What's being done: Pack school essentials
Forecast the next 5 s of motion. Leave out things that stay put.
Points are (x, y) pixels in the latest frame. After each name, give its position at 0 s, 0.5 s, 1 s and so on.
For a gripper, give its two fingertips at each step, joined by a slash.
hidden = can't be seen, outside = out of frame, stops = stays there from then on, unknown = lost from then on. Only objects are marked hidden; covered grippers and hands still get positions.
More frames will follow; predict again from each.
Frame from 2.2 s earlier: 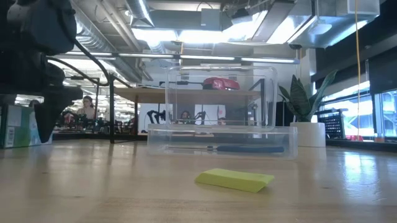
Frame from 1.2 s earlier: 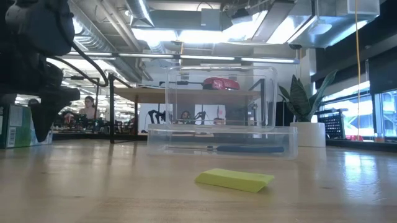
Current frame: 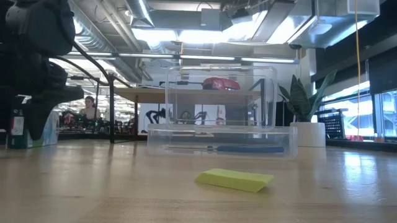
green and yellow crayon box: (32, 127) (41, 127) (56, 103) (59, 52) (98, 18) (149, 3) (185, 17) (194, 42) (198, 54) (200, 59) (206, 60)
robot's left gripper: (18, 137)/(36, 139) (23, 139)/(31, 140) (32, 114)/(38, 115) (40, 57)/(41, 56) (67, 14)/(63, 10) (139, 5)/(136, 5) (169, 34)/(168, 37) (174, 56)/(173, 61) (178, 68)/(176, 74) (179, 68)/(178, 74) (187, 70)/(186, 76)

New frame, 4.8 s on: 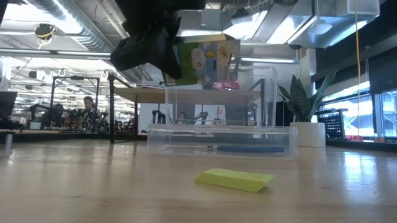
green and yellow crayon box: (201, 61) (213, 59) (216, 65) (218, 76) (218, 95) (218, 107) (217, 112) (217, 117) (217, 119) (217, 118) (218, 115)
robot's left gripper: (180, 70)/(179, 76) (191, 71)/(190, 77) (195, 78)/(194, 83) (196, 82)/(195, 89) (194, 102)/(192, 109) (194, 110)/(192, 118) (194, 119)/(193, 126) (194, 122)/(193, 129) (194, 120)/(193, 130) (194, 120)/(193, 130) (196, 115)/(194, 125)

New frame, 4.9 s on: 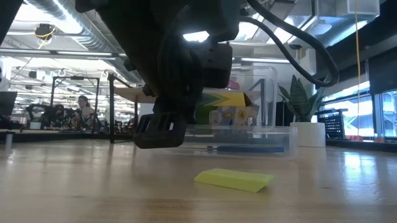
green and yellow crayon box: (219, 114) (215, 121) (215, 122) (214, 121) (213, 123) (207, 126) stops
robot's left gripper: (196, 115)/(194, 125) (196, 113)/(193, 130) (197, 110)/(193, 133) (195, 106)/(190, 129) (193, 109)/(186, 131) (193, 101)/(185, 122) (189, 90)/(182, 108) (166, 53)/(164, 64) outside outside outside

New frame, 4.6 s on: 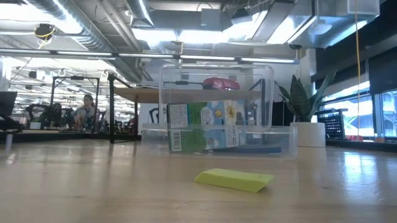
green and yellow crayon box: (206, 126) (206, 126) (206, 126) (206, 126) (206, 126) (206, 126) (203, 127) (200, 127) stops
clear plastic pencil case: (218, 113) (218, 113) (218, 113) (218, 113) (218, 113) (218, 113) (212, 114) (205, 114) (200, 115) stops
blue-handled scissors: (224, 149) (224, 149) (224, 149) (224, 149) (224, 149) (224, 149) (217, 148) (211, 147) (205, 146) stops
robot's right gripper: outside outside (214, 3)/(214, 3) (215, 69)/(215, 69) (218, 83)/(218, 83) (217, 93)/(217, 93) (221, 97)/(221, 97) (225, 112)/(225, 112) (208, 85)/(207, 85) (202, 79)/(199, 78) (213, 103)/(208, 95)

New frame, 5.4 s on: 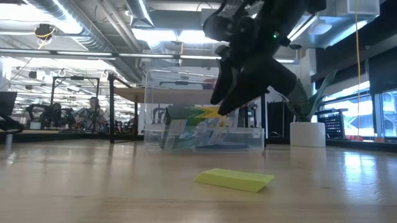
robot's right gripper: (220, 114)/(213, 104) (219, 117)/(211, 106) (219, 125)/(212, 115) (216, 123)/(214, 119) (216, 113)/(214, 108) (210, 114)/(209, 109) (209, 123)/(208, 118) (209, 118)/(208, 113) (209, 121)/(208, 115) (210, 123)/(208, 112) (213, 120)/(210, 108)

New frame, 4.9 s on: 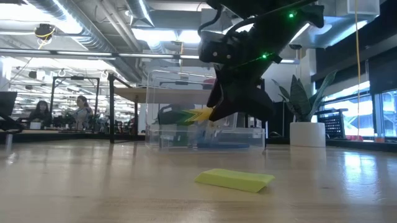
green and yellow crayon box: (190, 128) (195, 141) (197, 141) (200, 141) stops
clear plastic pencil case: (201, 115) (201, 115) (207, 115) (212, 115) (217, 115) (220, 115) stops
blue-handled scissors: (206, 146) (206, 146) (212, 147) (218, 147) (223, 148) (226, 148) stops
robot's right gripper: (211, 120)/(209, 107) (217, 117)/(213, 105) (221, 122)/(220, 113) (230, 134)/(227, 126) (239, 136)/(234, 129) (245, 36)/(240, 45) outside outside/(269, 27) (239, 139)/(241, 144) (233, 166)/(238, 163) (225, 167)/(232, 163)

